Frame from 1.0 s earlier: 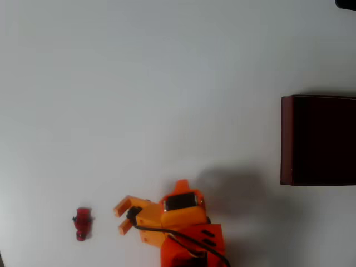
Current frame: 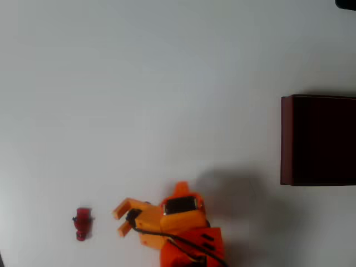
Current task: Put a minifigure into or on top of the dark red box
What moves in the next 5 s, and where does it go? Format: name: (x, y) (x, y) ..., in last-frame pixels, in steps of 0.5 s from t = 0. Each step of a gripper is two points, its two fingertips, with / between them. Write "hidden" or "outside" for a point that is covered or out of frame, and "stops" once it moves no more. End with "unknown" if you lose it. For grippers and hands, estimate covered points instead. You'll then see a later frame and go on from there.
orange robot gripper: (181, 183)/(182, 185) (132, 192)/(134, 191) (135, 211)/(138, 210) (120, 220)/(130, 221) (102, 227)/(118, 229) (80, 225)/(98, 227) (64, 223)/(81, 224) (68, 221)/(84, 220) (75, 221)/(86, 220) (69, 219)/(78, 219) (101, 201)/(110, 197)

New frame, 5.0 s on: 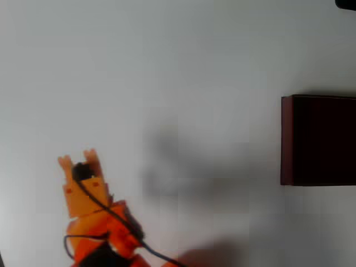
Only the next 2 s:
orange robot gripper: (101, 201)/(110, 197) (190, 176)/(198, 172) (279, 150)/(287, 146) (293, 137)/(305, 132) (198, 145)/(203, 145)

